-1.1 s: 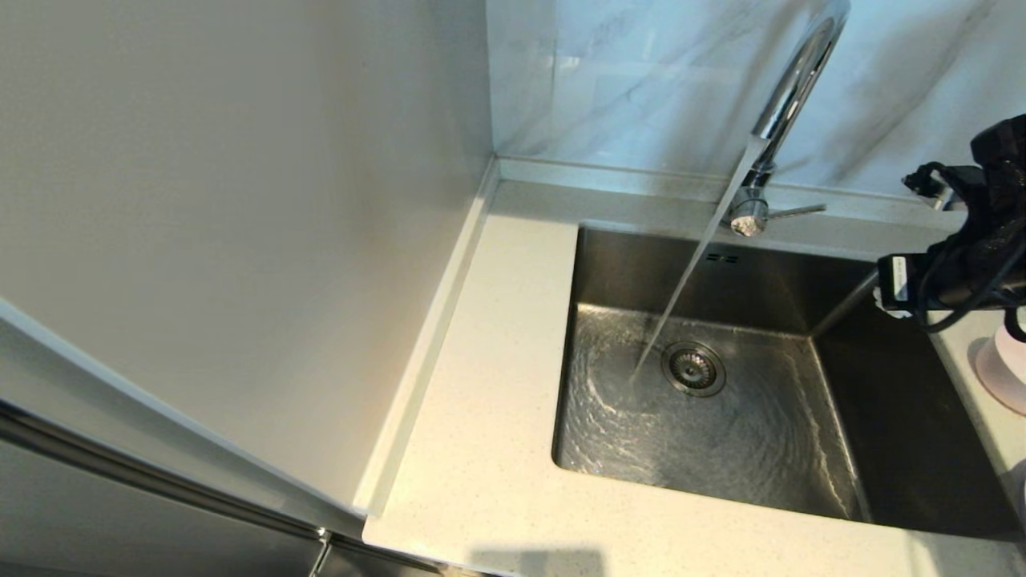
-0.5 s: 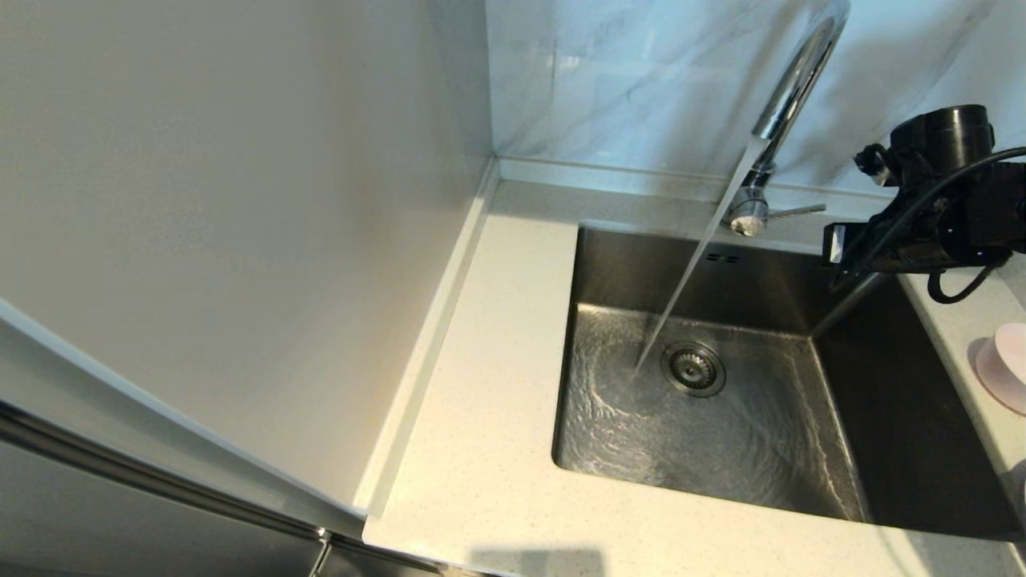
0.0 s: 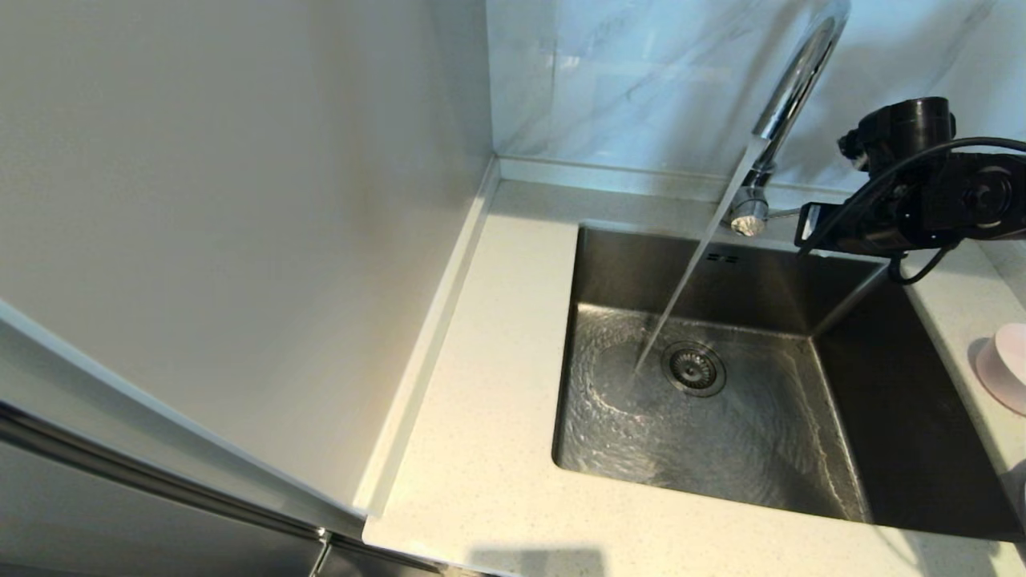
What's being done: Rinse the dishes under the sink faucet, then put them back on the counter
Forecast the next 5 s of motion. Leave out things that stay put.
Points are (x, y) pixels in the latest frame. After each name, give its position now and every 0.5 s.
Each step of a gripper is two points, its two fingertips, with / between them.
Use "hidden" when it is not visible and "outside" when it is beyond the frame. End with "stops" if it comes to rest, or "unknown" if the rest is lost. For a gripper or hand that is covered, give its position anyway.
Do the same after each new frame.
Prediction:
robot's right gripper: (821, 243)/(823, 243) (810, 224)/(812, 224) (815, 204)/(817, 205) (819, 192)/(821, 193) (868, 226)/(870, 227) (959, 330)/(962, 330) outside outside outside outside outside

